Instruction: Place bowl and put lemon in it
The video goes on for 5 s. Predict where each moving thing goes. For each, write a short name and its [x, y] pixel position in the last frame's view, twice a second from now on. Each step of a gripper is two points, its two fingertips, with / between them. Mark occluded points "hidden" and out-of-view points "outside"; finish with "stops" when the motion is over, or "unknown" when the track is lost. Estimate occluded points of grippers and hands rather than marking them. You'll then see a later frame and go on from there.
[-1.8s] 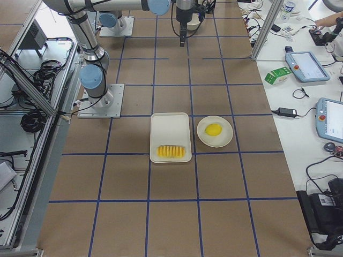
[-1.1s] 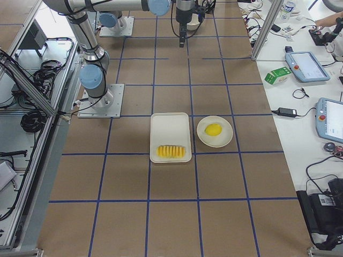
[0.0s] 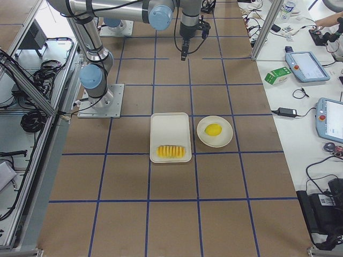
yellow lemon: [213, 130] [213, 130] [213, 130] [213, 130] [213, 130] [213, 130] [213, 130] [213, 127] [213, 122] [212, 114] [211, 100]
white bowl: hidden hidden hidden hidden hidden [190, 22] [190, 22] [190, 22] [191, 22] [191, 27] [190, 39]
robot's left gripper: outside outside [190, 0]/[191, 6] [189, 11]/[190, 17] [188, 15]/[189, 20] [188, 18]/[188, 18] [189, 18]/[189, 18] [190, 16]/[190, 16] [192, 11]/[192, 11] [190, 25]/[190, 25] [186, 44]/[186, 44]
robot's right gripper: [185, 49]/[183, 60] [185, 49]/[183, 60] [186, 54]/[185, 66] [191, 67]/[192, 80] [203, 97]/[204, 110] [211, 113]/[212, 127] [213, 120]/[213, 133] [212, 123]/[212, 135] [213, 122]/[212, 131] [209, 109]/[209, 119] [207, 96]/[207, 105]

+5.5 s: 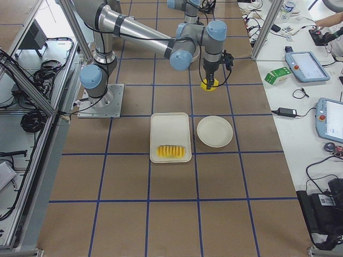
yellow lemon: [210, 85] [207, 69] [204, 60] [199, 54] [194, 48] [191, 48] [189, 51] [188, 53] stops
robot's left gripper: [186, 48]/[186, 48] [188, 39]/[189, 44] [187, 18]/[190, 24] [178, 0]/[179, 7] outside outside stops
robot's right gripper: [208, 79]/[209, 88] [206, 64]/[207, 71] [203, 53]/[202, 61] [197, 45]/[197, 52] [193, 42]/[192, 48] [190, 45]/[189, 51] [188, 48]/[187, 54] [188, 48]/[187, 55] [191, 44]/[190, 53] [191, 42]/[190, 51] [184, 38]/[182, 48]

